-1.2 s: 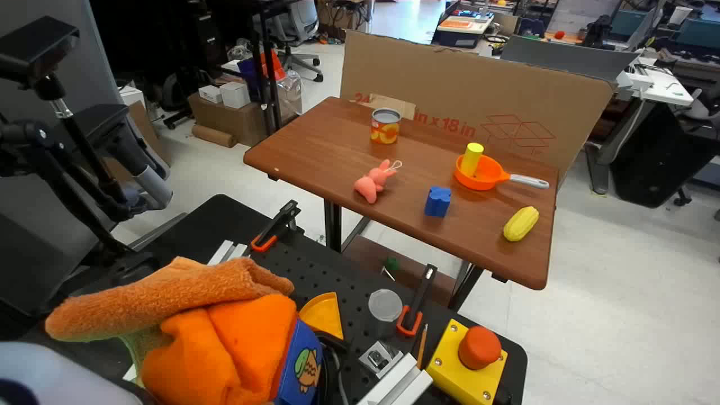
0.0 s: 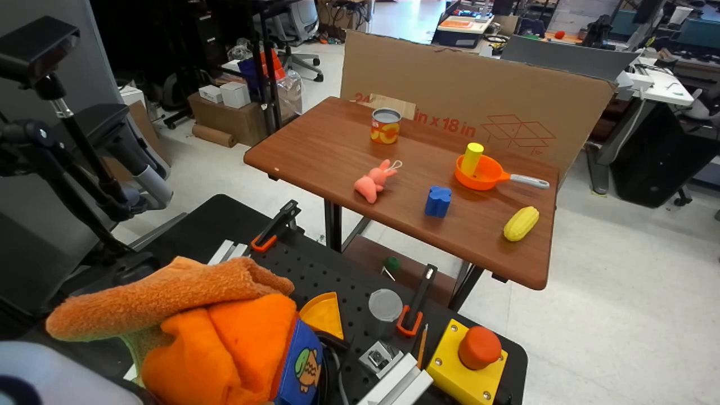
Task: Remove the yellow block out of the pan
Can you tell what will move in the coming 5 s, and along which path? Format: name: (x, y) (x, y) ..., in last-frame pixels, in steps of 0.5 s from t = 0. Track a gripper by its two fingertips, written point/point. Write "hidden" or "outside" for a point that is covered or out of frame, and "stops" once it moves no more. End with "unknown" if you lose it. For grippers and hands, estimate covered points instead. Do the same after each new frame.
yellow cylindrical block: (471, 160) (471, 160) (471, 160) (471, 160) (471, 160) (484, 138) (510, 91) (537, 45) (570, 48) (573, 104) (563, 149)
gripper: (643, 24)/(511, 17) (567, 75)/(505, 51) (540, 116)/(495, 92) (516, 148)/(476, 124) (495, 165)/(461, 144) (478, 163)/(465, 154) (480, 157)/(467, 148) (530, 60)/(517, 51) (585, 49)/(572, 40) (581, 114)/(570, 105) (569, 165)/(559, 157)

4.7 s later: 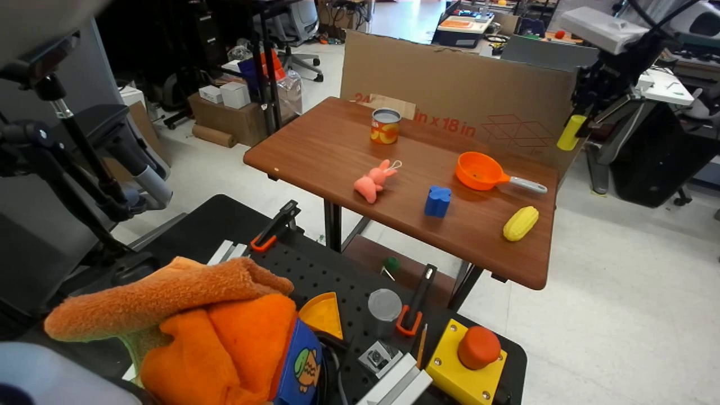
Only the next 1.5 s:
yellow cylindrical block: (571, 133) (556, 163) (546, 172) (544, 172)
gripper: (580, 139)/(570, 131) (564, 173)/(553, 166) (560, 173)/(541, 163) (587, 158)/(547, 144)

